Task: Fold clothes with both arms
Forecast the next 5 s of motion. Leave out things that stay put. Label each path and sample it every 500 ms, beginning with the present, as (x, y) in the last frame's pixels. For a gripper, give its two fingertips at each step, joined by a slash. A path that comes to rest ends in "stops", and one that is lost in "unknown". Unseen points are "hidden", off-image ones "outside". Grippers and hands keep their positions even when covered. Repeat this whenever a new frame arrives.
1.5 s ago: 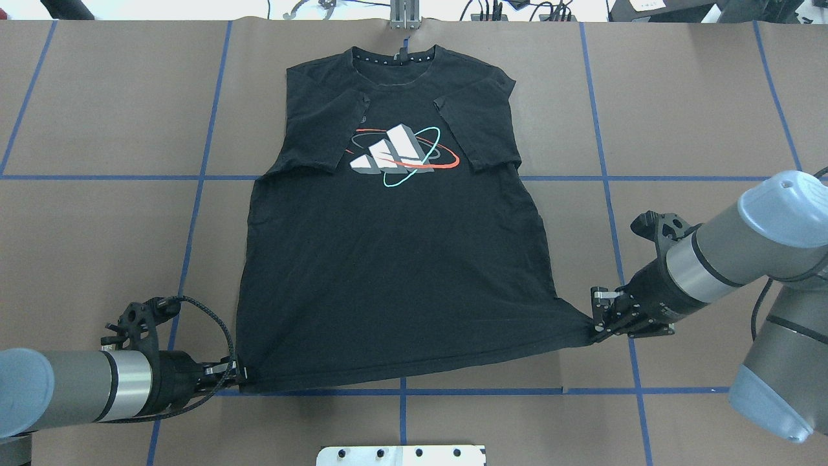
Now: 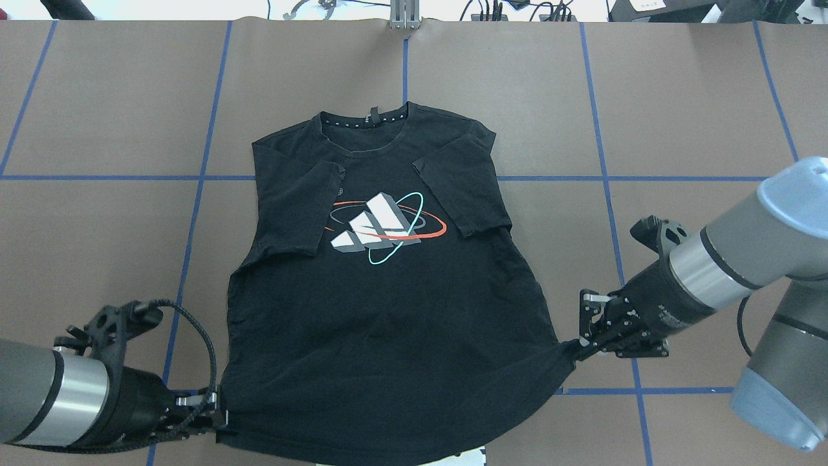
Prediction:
black printed T-shirt: (387, 298) (385, 255) (382, 218) (374, 206) (376, 201) (377, 199) (377, 196) (376, 191) (374, 187) stops
robot's left gripper: (234, 429)/(235, 429) (231, 321)/(233, 320) (233, 210)/(234, 209) (217, 159)/(218, 158) (232, 146)/(233, 146) (244, 140)/(245, 140) (247, 141)/(248, 140) (240, 132)/(241, 132) (235, 127)/(236, 126) (234, 128)/(235, 128) (246, 121)/(247, 121)
robot's right gripper: (576, 359)/(577, 359) (563, 257)/(564, 258) (559, 177)/(560, 177) (553, 140)/(554, 140) (546, 116)/(546, 116) (528, 99)/(529, 100) (526, 95)/(527, 96) (525, 88)/(526, 89) (524, 82)/(525, 82) (530, 87)/(530, 88) (520, 82)/(521, 83)

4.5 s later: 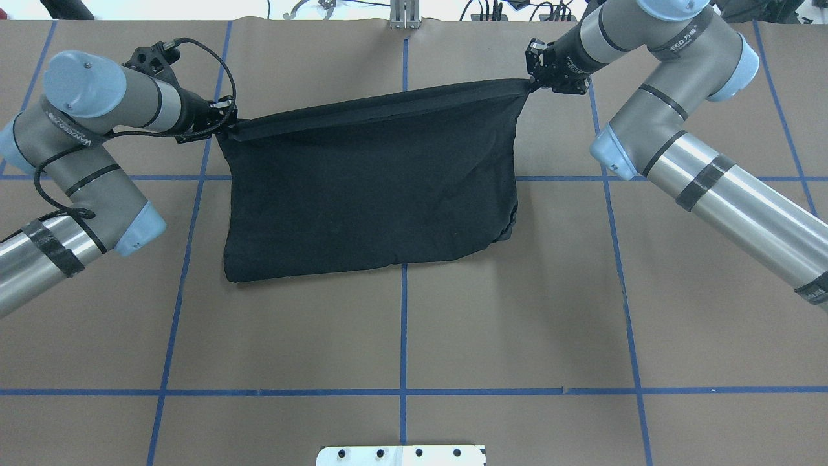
black printed T-shirt: (371, 183) (372, 185) (372, 188) (371, 190) (371, 190) (371, 190) (371, 190) (371, 190) (373, 192) (376, 197) (381, 231)
robot's left gripper: (234, 128)/(235, 128) (246, 121)/(247, 121) (249, 117)/(250, 116) (227, 116)/(256, 99) (220, 108)/(258, 86) (220, 104)/(259, 81) stops
robot's right gripper: (530, 87)/(530, 88) (520, 82)/(521, 83) (509, 83)/(510, 83) (498, 84)/(519, 98) (490, 134)/(529, 157) (497, 205)/(538, 224) (491, 225)/(532, 243) (482, 224)/(524, 241) (489, 230)/(509, 238) (498, 237)/(500, 237) (483, 302)/(484, 302)

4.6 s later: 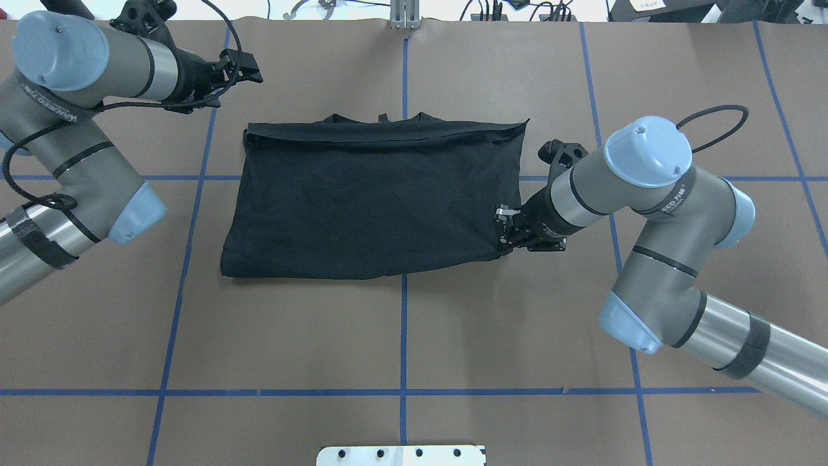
black printed T-shirt: (376, 198) (383, 245) (390, 291) (395, 320) (395, 320) (395, 320) (395, 320) (395, 320) (395, 320) (397, 320) (408, 312)
robot's left gripper: (220, 101)/(259, 79) (219, 101)/(258, 80) (218, 103)/(257, 82) (219, 105)/(259, 85) (212, 157)/(250, 141) (205, 222)/(242, 209) (220, 260)/(257, 247) (221, 274)/(259, 262) (226, 280)/(261, 270) (249, 277)/(253, 276) (264, 264)/(265, 264)
robot's right gripper: (500, 246)/(501, 247) (466, 342)/(467, 343) (434, 445)/(441, 448) (431, 377)/(473, 398) (453, 281)/(499, 312) (460, 253)/(504, 283) (463, 242)/(507, 273) (464, 239)/(508, 270) (465, 236)/(508, 267) stops

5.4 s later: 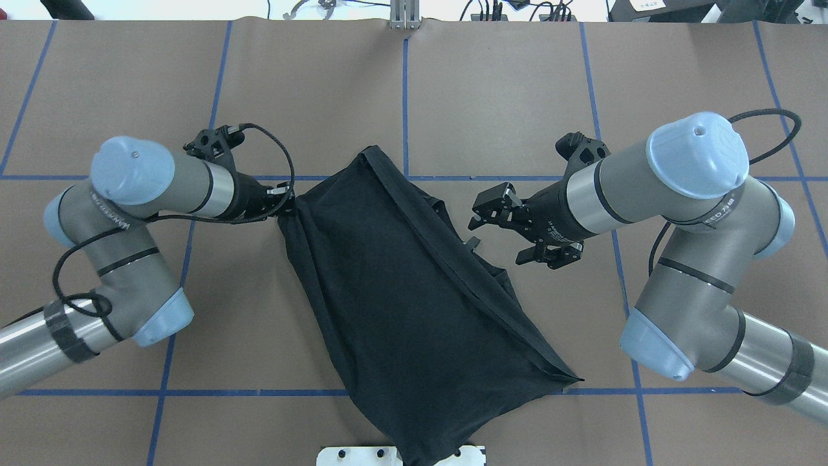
black printed T-shirt: (415, 307) (401, 271) (387, 235) (381, 221) stops
robot's left gripper: (291, 209)/(292, 209) (306, 149)/(306, 149) (319, 103)/(320, 102) (310, 93)/(311, 93) (304, 91)/(327, 79) (296, 93)/(332, 74) (292, 99)/(327, 80) (248, 135)/(283, 116) (223, 157)/(257, 139) (221, 165)/(255, 148) (221, 168)/(255, 150)
robot's right gripper: (473, 226)/(516, 257) (480, 212)/(522, 244) (484, 203)/(526, 236) (485, 189)/(527, 222) (470, 173)/(514, 201) (468, 146)/(511, 176) (453, 176)/(497, 202) (425, 236)/(475, 254) (436, 275)/(488, 271) (455, 299)/(503, 283) (451, 306)/(497, 288)

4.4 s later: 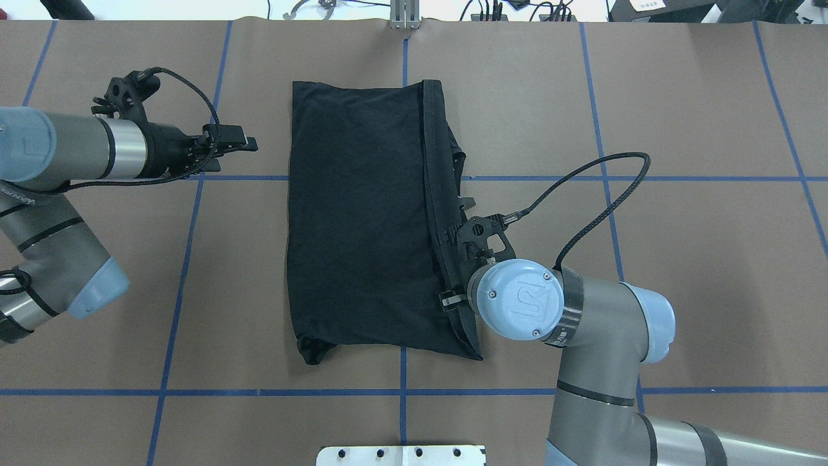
robot's right gripper: (453, 295)/(501, 280) (453, 306)/(500, 288) (445, 307)/(491, 288) (443, 308)/(488, 290) (446, 305)/(492, 287) (455, 293)/(500, 276) (474, 272)/(519, 256) (492, 258)/(538, 243) (462, 260)/(509, 245) (445, 276)/(492, 260) (451, 281)/(496, 264)

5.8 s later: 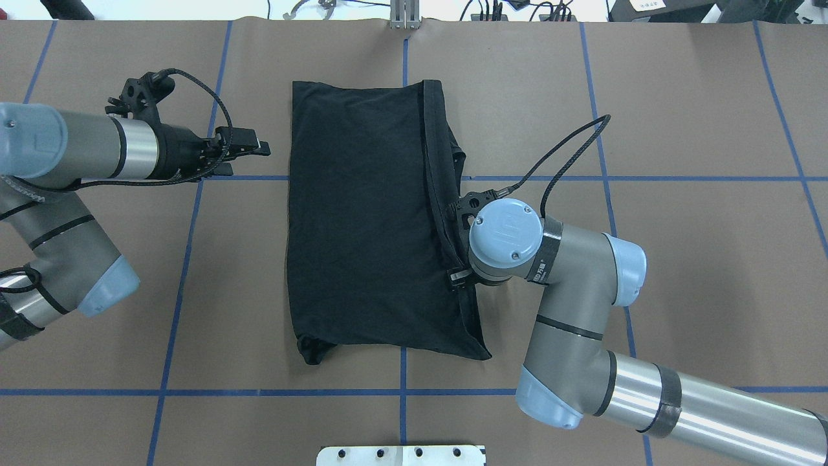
black printed T-shirt: (379, 220) (379, 220) (379, 220) (379, 220) (379, 220) (379, 220) (379, 220) (379, 220) (379, 220) (385, 230) (391, 240)
robot's right gripper: (465, 282)/(510, 266) (498, 261)/(543, 247) (501, 243)/(548, 230) (469, 285)/(517, 271) (457, 319)/(498, 307) (461, 331)/(497, 319) (471, 330)/(488, 324) (472, 327)/(482, 324) (477, 320)/(477, 320) (498, 323)/(498, 323) (505, 363)/(506, 363)

